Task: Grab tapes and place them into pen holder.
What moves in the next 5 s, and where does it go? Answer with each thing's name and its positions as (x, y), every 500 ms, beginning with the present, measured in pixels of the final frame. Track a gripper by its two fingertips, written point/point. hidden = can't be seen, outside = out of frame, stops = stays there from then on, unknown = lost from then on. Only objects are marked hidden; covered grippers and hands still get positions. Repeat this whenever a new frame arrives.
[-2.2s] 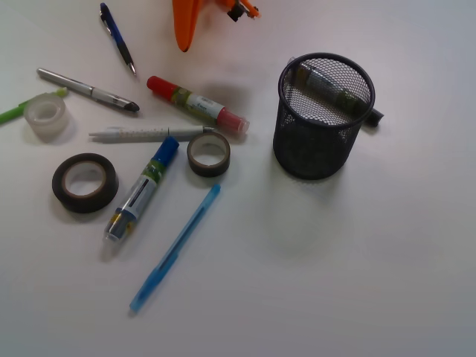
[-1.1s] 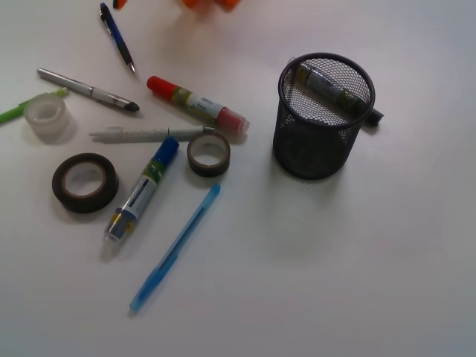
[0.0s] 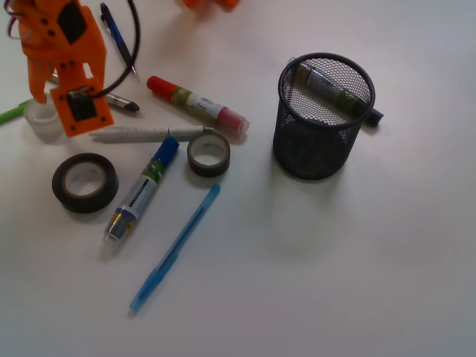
clear tape roll: (46, 114) (46, 114) (63, 103) (70, 93) (39, 92) hidden (317, 94) (316, 141) (301, 148) stops
silver pen: (88, 91) (88, 91) (93, 85) (100, 79) (109, 68) stops
orange gripper: (41, 103)/(79, 93) (46, 109)/(83, 93) (59, 102)/(81, 92) (64, 95)/(74, 89) (46, 90)/(54, 80) outside (316, 76)/(325, 59) (292, 76)/(309, 53) (166, 92)/(205, 74) (37, 169)/(94, 149) (27, 199)/(84, 175)

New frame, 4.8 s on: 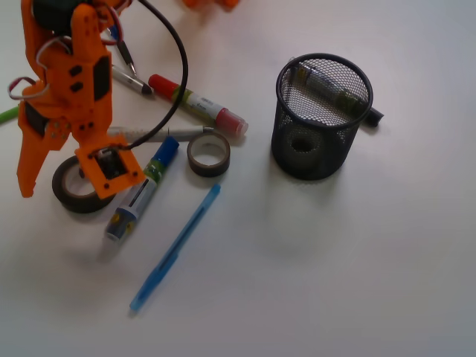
large black tape roll: (85, 183) (90, 174) (107, 155) (147, 121) (217, 56) (361, 34) (321, 66) (320, 76) (328, 87) (331, 81) (323, 76)
white pen: (152, 134) (152, 134) (153, 128) (155, 118) stops
orange gripper: (27, 197)/(83, 176) (36, 191)/(90, 167) (65, 171)/(100, 153) (118, 137)/(131, 125) (193, 73)/(203, 60) (356, 55)/(358, 40) (308, 91)/(319, 70) (307, 99)/(319, 77) (314, 104)/(333, 75) (309, 97)/(337, 68) (288, 87)/(327, 61)

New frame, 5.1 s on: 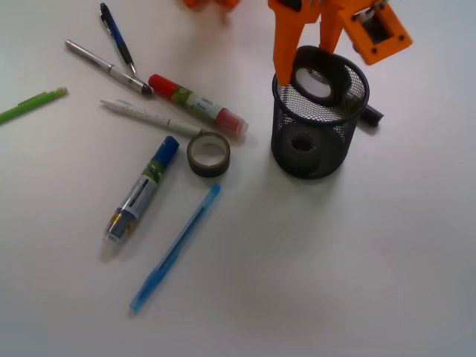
large black tape roll: (321, 76) (316, 133) stops
small dark tape roll: (208, 155) (208, 155) (208, 155) (208, 155) (208, 155) (202, 149) (197, 134) (240, 76) (344, 54) (334, 81) (330, 108)
orange gripper: (283, 85)/(325, 60) (280, 87)/(320, 70) (250, 121)/(282, 98) (175, 172)/(201, 143) (178, 188)/(203, 158) (179, 175)/(196, 154) (178, 152)/(187, 138) (214, 92)/(224, 78) (326, 74)/(335, 60) (309, 97)/(326, 77) (291, 114)/(322, 88)

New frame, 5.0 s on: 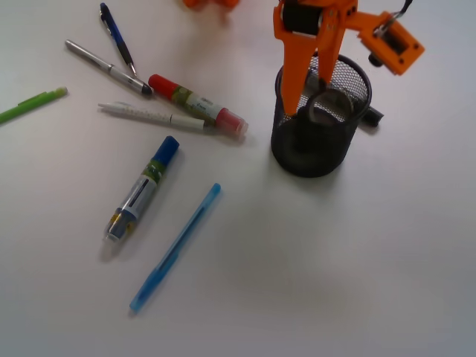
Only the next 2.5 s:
orange gripper: (289, 115)/(322, 89) outside (182, 47)/(184, 46) (193, 58)/(194, 58) (200, 57)/(202, 56) (205, 54)/(206, 54)

